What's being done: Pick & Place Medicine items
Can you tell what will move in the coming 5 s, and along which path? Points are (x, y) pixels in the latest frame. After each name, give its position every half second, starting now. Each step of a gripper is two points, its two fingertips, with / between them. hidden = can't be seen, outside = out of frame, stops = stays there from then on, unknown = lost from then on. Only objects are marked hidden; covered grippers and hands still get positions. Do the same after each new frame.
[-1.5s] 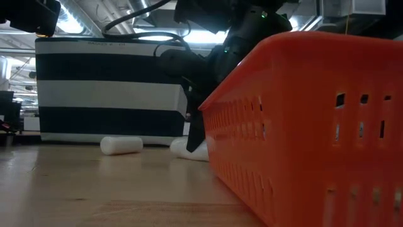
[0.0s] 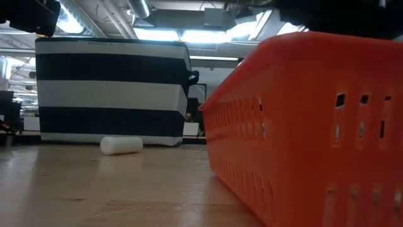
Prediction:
right gripper: (337, 73)/(349, 69) outside outside outside outside outside outside outside outside outside (185, 70)/(183, 64)

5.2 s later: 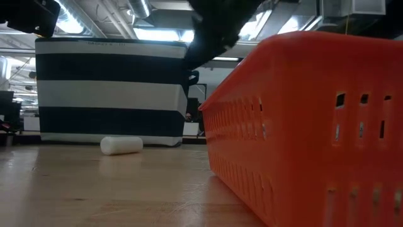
white plastic medicine bottle: (122, 146) (122, 146) (122, 146) (122, 146) (122, 145) (143, 132) (193, 99) hidden hidden hidden hidden
right gripper: (185, 70)/(183, 64) (171, 106)/(165, 96) (151, 127)/(146, 113) (132, 143)/(129, 128) (123, 154)/(121, 141) (142, 139)/(145, 130) (192, 104)/(198, 98) (262, 82)/(271, 79) (313, 49)/(324, 47) outside outside

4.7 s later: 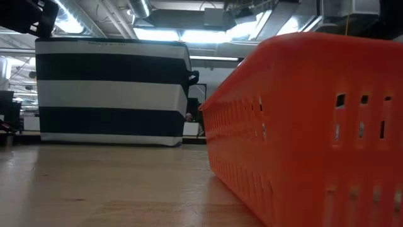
right gripper: outside outside outside outside outside outside (327, 69)/(349, 69) (318, 123)/(343, 123) (279, 133)/(307, 133) (259, 136)/(288, 136) (249, 139)/(277, 139)

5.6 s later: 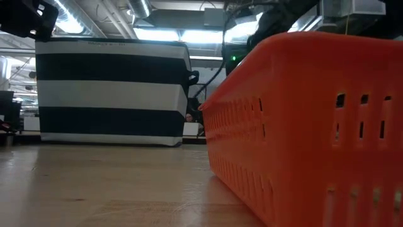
blue-grey patterned cloth: hidden hidden hidden hidden (245, 95) (257, 57) (247, 49) (222, 53) (199, 62) (188, 73) (190, 82)
right gripper: (230, 142)/(255, 142) (239, 146)/(258, 146) (237, 145)/(248, 145) (240, 126)/(246, 126) (253, 66)/(259, 66) outside outside outside outside (152, 17)/(162, 18) (141, 26)/(157, 30)

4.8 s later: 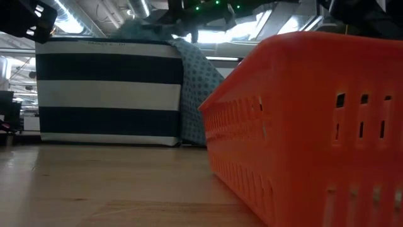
blue-grey patterned cloth: (188, 79) (193, 88) (194, 90) (194, 90) (194, 90) (194, 90) (194, 90) (194, 90) (213, 74) (206, 40) (168, 31)
right gripper: (141, 26)/(157, 30) outside outside (221, 76)/(232, 74) (238, 89)/(255, 89) (242, 113)/(264, 113) (239, 129)/(253, 129) (239, 129)/(246, 129) (233, 54)/(239, 54) outside outside

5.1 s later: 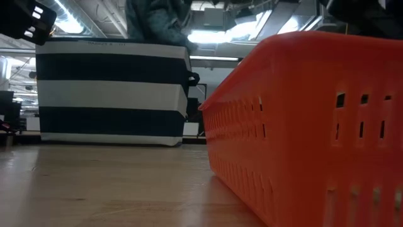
blue-grey patterned cloth: (159, 30) (151, 39) (142, 47) hidden hidden hidden hidden hidden hidden hidden hidden
left gripper: (43, 45)/(35, 43) (43, 45)/(35, 43) (43, 45)/(35, 43) (42, 48)/(34, 45) (42, 48)/(35, 45) (41, 44)/(37, 37) (23, 44)/(29, 18) outside (100, 35)/(105, 14) (112, 55)/(127, 32) (103, 83)/(117, 57)
right gripper: outside outside (135, 15)/(142, 16) (139, 26)/(166, 36) (140, 19)/(174, 39) outside outside outside (236, 9)/(217, 1) (257, 32)/(256, 19) (302, 54)/(301, 39)

